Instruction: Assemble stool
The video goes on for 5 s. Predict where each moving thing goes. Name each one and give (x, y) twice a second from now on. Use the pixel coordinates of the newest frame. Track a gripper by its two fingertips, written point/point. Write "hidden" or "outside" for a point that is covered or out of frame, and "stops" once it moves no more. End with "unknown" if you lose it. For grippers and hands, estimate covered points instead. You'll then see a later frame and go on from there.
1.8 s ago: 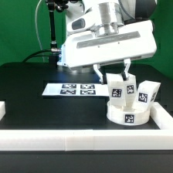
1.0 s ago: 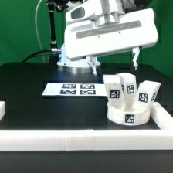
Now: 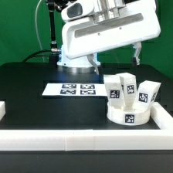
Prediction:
white tagged stool leg: (115, 92) (115, 92) (115, 92) (115, 92) (115, 92) (115, 92) (115, 92) (114, 91) (116, 91) (118, 90) (119, 88)
white tagged stool leg: (128, 90) (128, 90) (128, 90) (128, 90) (128, 90) (128, 90) (128, 90) (128, 91) (129, 91) (131, 90) (134, 88)
gripper: (103, 73)/(132, 66) (104, 73)/(133, 64) (107, 75)/(130, 66) (121, 81)/(128, 71) (126, 84)/(122, 75) (122, 86)/(119, 77) (121, 88)/(121, 78) (121, 85)/(121, 80) (119, 85)/(124, 80) (116, 85)/(127, 80) (114, 82)/(129, 78)

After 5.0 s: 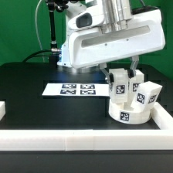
round white stool seat: (130, 112) (132, 116) (134, 117) stops
white tagged stool leg: (119, 88) (118, 89) (122, 92) (122, 92) (123, 93) stops
white tagged stool leg: (134, 88) (140, 91) (137, 93) stops
white tagged stool leg: (146, 98) (144, 102) (149, 102) stops
gripper: (114, 82)/(129, 78) (111, 81)/(127, 79) (113, 81)/(127, 79) (116, 80)/(126, 79) (117, 80)/(124, 80) (116, 76)/(132, 75) (112, 78)/(136, 73) (110, 79)/(139, 72) (111, 81)/(139, 72) (120, 82)/(141, 73) (123, 84)/(132, 77)

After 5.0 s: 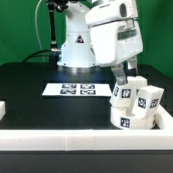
round white stool seat: (133, 118) (133, 118) (133, 118) (133, 119) (133, 119) (133, 119) (133, 119) (133, 119) (135, 120) (137, 122) (135, 123)
white tagged stool leg: (124, 93) (123, 93) (123, 93) (122, 93) (122, 94) (121, 94) (120, 94) (120, 94) (123, 94) (126, 94) (127, 94)
white tagged stool leg: (137, 93) (137, 93) (137, 93) (136, 94) (135, 94) (136, 94) (137, 94) (139, 94) (146, 96) (156, 101) (156, 104)
white tagged stool leg: (148, 102) (148, 102) (148, 102) (149, 103) (149, 103) (147, 104) (146, 104) (145, 104) (139, 104) (128, 105) (124, 107)
gripper: (123, 84)/(132, 77) (128, 84)/(127, 79) (128, 86)/(120, 82) (126, 87)/(119, 83) (120, 87)/(116, 84) (117, 87)/(119, 84) (113, 88)/(120, 84) (111, 88)/(123, 84) (110, 87)/(125, 84) (119, 87)/(134, 84) (122, 86)/(137, 84)

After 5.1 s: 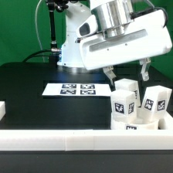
gripper: (120, 85)/(139, 82) (118, 75)/(146, 70) (121, 76)/(151, 68) (123, 76)/(148, 69) (130, 76)/(144, 69) (135, 78)/(137, 72) (142, 81)/(132, 75) (145, 84)/(126, 79) (143, 85)/(119, 82) (136, 86)/(122, 84) (134, 86)/(124, 83)

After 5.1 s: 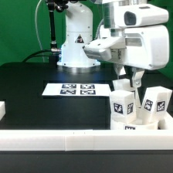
round white stool seat: (134, 124) (135, 124) (135, 123) (135, 121) (135, 120) (135, 119) (134, 117) (134, 118) (133, 116) stops
white tagged stool leg: (127, 95) (128, 95) (132, 94) (139, 93) (145, 92) (147, 93) (152, 94) (156, 94) stops
white tagged stool leg: (156, 105) (156, 105) (153, 105) (148, 105) (142, 105) (137, 104) (133, 103) (133, 104) (130, 102) stops
white tagged stool leg: (123, 107) (123, 107) (122, 104) (120, 100) (119, 97) (119, 95) (123, 93) stops
gripper: (134, 86)/(125, 83) (131, 87)/(130, 83) (129, 87)/(133, 83) (132, 86)/(143, 82) (137, 85)/(152, 82) (139, 84)/(154, 82) (145, 83)/(159, 83) (148, 82)/(160, 83) (154, 81)/(162, 83) (149, 80)/(165, 83) (149, 76)/(170, 77)

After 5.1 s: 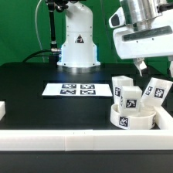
round white stool seat: (133, 116) (133, 116) (133, 116) (133, 116) (133, 116) (133, 116) (133, 116) (133, 117) (134, 118) (131, 116) (129, 114)
white tagged stool leg: (156, 93) (156, 93) (156, 93) (156, 93) (156, 93) (156, 93) (156, 93) (157, 94) (157, 95) (152, 95) (147, 94)
white tagged stool leg: (130, 102) (130, 102) (130, 102) (130, 102) (130, 102) (130, 102) (130, 102) (131, 103) (131, 103) (125, 100) (118, 96)
white tagged stool leg: (123, 92) (123, 92) (123, 92) (123, 92) (123, 92) (123, 92) (123, 92) (123, 92) (123, 93) (126, 92) (129, 90)
gripper: (148, 76)/(171, 76) (154, 75)/outside (156, 77)/outside (157, 78)/outside (165, 80)/(171, 74) (169, 81)/(165, 76) (168, 84)/(154, 80) (162, 86)/(149, 83) (159, 86)/(151, 84) (153, 86)/(152, 82) (149, 86)/(154, 82)

